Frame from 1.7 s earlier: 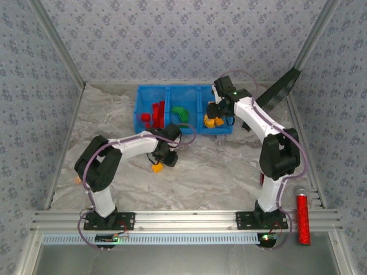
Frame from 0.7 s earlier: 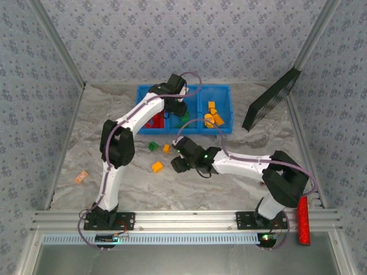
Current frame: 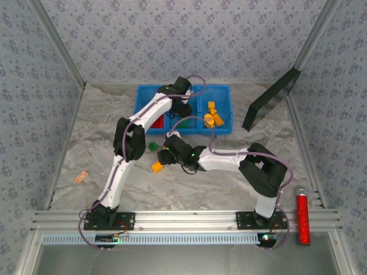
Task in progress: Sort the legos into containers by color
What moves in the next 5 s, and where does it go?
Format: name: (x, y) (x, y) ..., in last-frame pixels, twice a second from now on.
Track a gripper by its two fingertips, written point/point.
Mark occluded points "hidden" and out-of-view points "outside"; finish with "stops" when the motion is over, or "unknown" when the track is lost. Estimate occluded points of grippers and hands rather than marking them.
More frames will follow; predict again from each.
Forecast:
small orange lego brick: (166, 148) hidden hidden hidden hidden hidden hidden hidden (214, 120) stops
robot's left gripper: (178, 112)/(186, 115) (178, 112)/(187, 115) (178, 108)/(187, 111) (176, 103)/(187, 106) (164, 98)/(177, 101) (147, 123)/(160, 127) (140, 142)/(154, 147) (142, 143)/(156, 148) (146, 146)/(159, 150) (151, 148)/(159, 151) (152, 147)/(158, 148)
robot's right gripper: (162, 154)/(176, 150) (164, 151)/(176, 149) (160, 147)/(172, 145) (164, 146)/(171, 146) (175, 144)/(180, 143) (208, 116)/(212, 116) (212, 115)/(217, 115) (210, 117)/(219, 116) (209, 109)/(221, 108) (198, 129)/(211, 126) (177, 165)/(188, 157)

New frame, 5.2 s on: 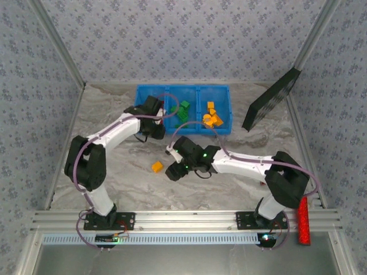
robot's left gripper: (154, 134)/(160, 135) (168, 103)/(174, 104) (178, 98)/(183, 100) (177, 100)/(184, 102) (178, 101)/(187, 104) (177, 92)/(188, 95) (170, 77)/(182, 81) (132, 103)/(148, 107) (110, 126)/(131, 128) (108, 137)/(130, 139) (106, 139)/(129, 139)
robot's right gripper: (169, 173)/(179, 164) (156, 186)/(166, 172) (155, 183)/(167, 168) (155, 173)/(167, 160) (153, 175)/(165, 162) (154, 171)/(163, 161) (160, 166)/(165, 161) (190, 131)/(197, 129) (210, 104)/(217, 103) stops

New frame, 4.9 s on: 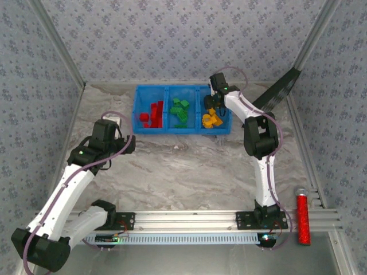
robot's left gripper: (107, 139)/(130, 139) (97, 133)/(120, 130) (89, 137)/(111, 131) (92, 143)/(111, 136) (103, 133)/(122, 131) (103, 134)/(122, 132) (104, 132)/(123, 131) (103, 135)/(122, 133) (106, 131)/(125, 130) stops
robot's right gripper: (209, 104)/(220, 103) (211, 95)/(223, 94) (215, 100)/(235, 97) (236, 134)/(256, 133) (240, 133)/(260, 132) (245, 131)/(264, 132) (244, 130)/(264, 131) stops

